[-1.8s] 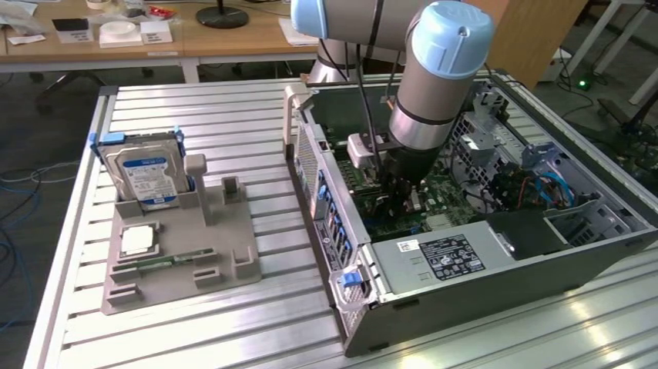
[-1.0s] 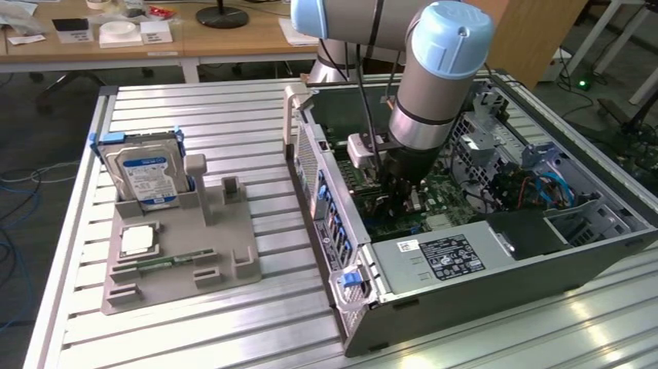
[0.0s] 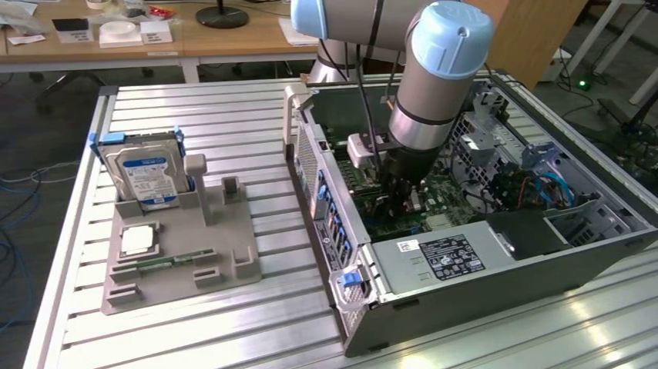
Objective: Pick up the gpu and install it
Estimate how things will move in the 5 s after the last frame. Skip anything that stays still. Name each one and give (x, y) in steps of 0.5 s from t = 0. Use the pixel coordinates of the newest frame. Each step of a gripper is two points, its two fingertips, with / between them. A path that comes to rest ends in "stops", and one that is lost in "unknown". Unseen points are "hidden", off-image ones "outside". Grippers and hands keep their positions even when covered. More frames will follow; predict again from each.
gripper: (383, 210)/(387, 219) (383, 211)/(387, 220) (383, 211)/(387, 220) (382, 211)/(386, 220) (384, 206)/(389, 218) (386, 199)/(392, 211) (390, 190)/(396, 203) (392, 185)/(398, 197) (393, 189)/(396, 194) stops

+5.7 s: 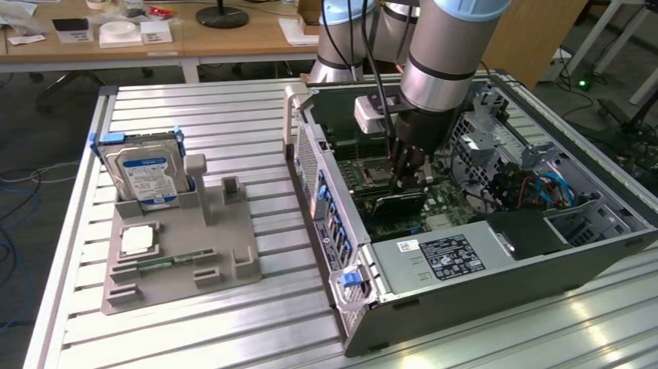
gripper: (395, 191)/(395, 191) (393, 191)/(393, 191) (390, 192)/(390, 192) (387, 192)/(387, 193) (383, 192)/(383, 192) (379, 194)/(379, 194) stops

